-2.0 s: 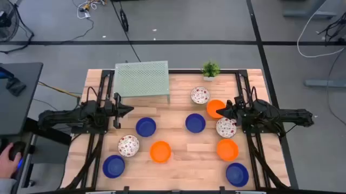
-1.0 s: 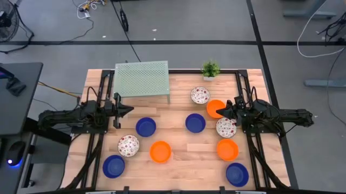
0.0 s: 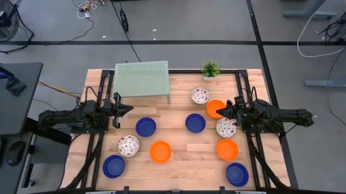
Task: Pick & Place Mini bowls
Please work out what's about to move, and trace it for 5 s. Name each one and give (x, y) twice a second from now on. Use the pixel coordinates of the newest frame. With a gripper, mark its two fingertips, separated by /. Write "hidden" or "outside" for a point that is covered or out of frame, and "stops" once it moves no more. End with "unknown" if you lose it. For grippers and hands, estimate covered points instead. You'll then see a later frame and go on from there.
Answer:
robot's left gripper: (134, 107)/(134, 108) (133, 112)/(133, 113) (151, 127)/(151, 128) (158, 153)/(155, 159) (164, 160)/(162, 165) (163, 159)/(163, 164) (163, 161)/(163, 161) (163, 160)/(163, 161) (164, 157)/(164, 161) (162, 156)/(162, 160) (163, 157)/(163, 157)

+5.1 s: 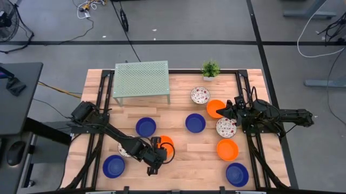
orange bowl: (163, 147) (158, 123) (144, 75) (139, 66) (137, 66) (138, 70) (138, 73) stops
robot's left gripper: (163, 156)/(163, 157) (159, 132)/(159, 133) (146, 83)/(146, 83) (143, 72)/(143, 72) (143, 70)/(143, 70) (146, 77)/(146, 77) (144, 79)/(144, 79) (144, 79)/(145, 80) (145, 78)/(149, 83) (150, 104)/(151, 111) (148, 129)/(150, 135)

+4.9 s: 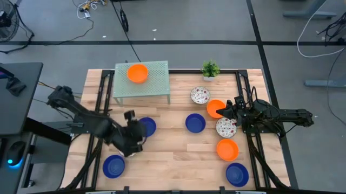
blue bowl: (146, 127) (146, 127) (146, 127) (146, 127) (147, 127) (152, 126) (162, 112) (163, 84) (159, 73) stops
robot's left gripper: (147, 125)/(148, 131) (150, 129)/(152, 134) (148, 132)/(150, 139) (150, 135)/(151, 140) (150, 134)/(151, 137) (152, 137)/(152, 138) (168, 125)/(168, 125) (167, 89)/(167, 90) (163, 80)/(163, 81) stops

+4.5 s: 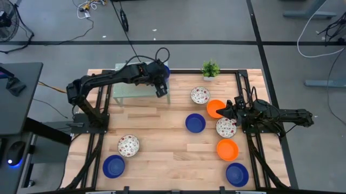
white floral bowl: (128, 146) (128, 146) (128, 146) hidden hidden hidden (128, 146) (128, 146) (127, 144) (124, 139) (126, 132)
robot's left gripper: (164, 81)/(164, 81) (163, 78)/(164, 81) (163, 83)/(165, 89) (149, 124)/(150, 131) (136, 138)/(139, 144) (131, 140)/(137, 149) (128, 150)/(133, 158) (129, 150)/(133, 157) (131, 152)/(131, 153) (127, 149)/(127, 149) (137, 129)/(137, 129)

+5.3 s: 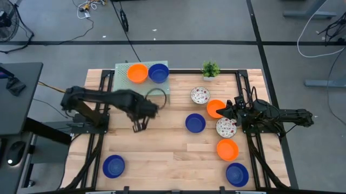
robot's left gripper: (137, 115)/(137, 116) (132, 102)/(132, 102) (128, 86)/(129, 87) (119, 79)/(120, 79) (118, 86)/(118, 86) (119, 85)/(119, 85) (120, 85)/(121, 86) (122, 85)/(122, 86) (122, 83)/(124, 87) (119, 83)/(122, 88) (128, 80)/(130, 84)

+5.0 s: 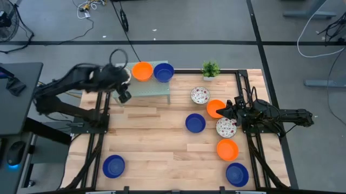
blue bowl: (195, 123) (195, 123) (195, 123) (195, 123) (195, 123) (195, 123) (195, 123) (195, 123) (195, 123) (191, 124) (176, 100)
robot's left gripper: (128, 80)/(130, 84) (151, 106)/(152, 106) (153, 111)/(153, 112) (148, 116)/(148, 116) (146, 110)/(146, 110) (142, 103)/(142, 103) (141, 100)/(142, 100) stops
robot's right gripper: (216, 112)/(216, 112) (216, 112)/(216, 112) (216, 112)/(216, 112) (216, 112)/(216, 112) (219, 107)/(219, 107) (214, 105)/(214, 105) (198, 128)/(198, 126) (197, 134)/(196, 129) (197, 134)/(196, 132) (196, 133)/(196, 133) (175, 120)/(175, 120)

